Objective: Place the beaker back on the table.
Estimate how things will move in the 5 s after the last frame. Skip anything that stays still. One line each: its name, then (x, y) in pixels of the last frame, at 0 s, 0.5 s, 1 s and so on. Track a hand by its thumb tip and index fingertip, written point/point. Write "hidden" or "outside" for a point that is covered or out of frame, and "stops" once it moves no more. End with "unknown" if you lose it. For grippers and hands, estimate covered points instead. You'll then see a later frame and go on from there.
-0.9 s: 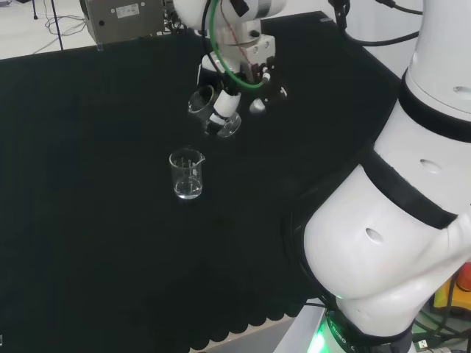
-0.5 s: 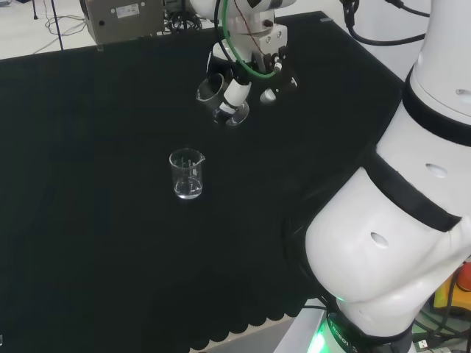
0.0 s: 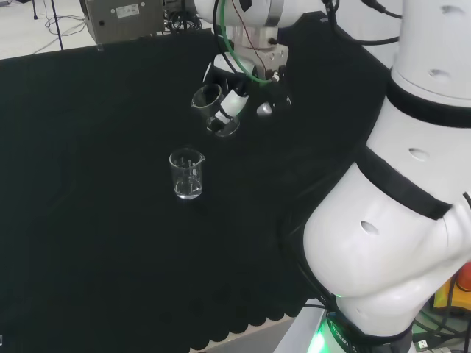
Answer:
clear glass beaker: (216, 110) (211, 113) (203, 119) (201, 123) (200, 125) (200, 129) (203, 132) (203, 133) stops
five-fingered robot hand: (211, 128)/(204, 97) (207, 129)/(199, 96) (199, 133)/(193, 102) (197, 136)/(192, 106) (197, 139)/(192, 109) (196, 142)/(193, 112) (198, 144)/(195, 115) (199, 145)/(196, 116) stops

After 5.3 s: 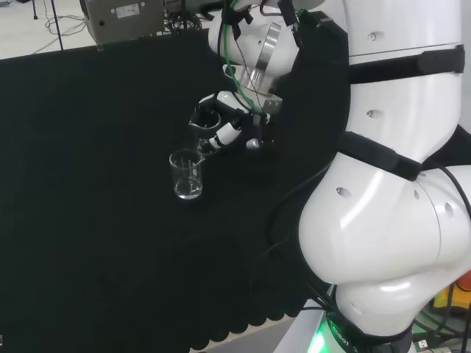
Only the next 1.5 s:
five-fingered robot hand: (202, 146)/(197, 116) (202, 142)/(195, 108) (199, 128)/(192, 90) (198, 114)/(190, 73)

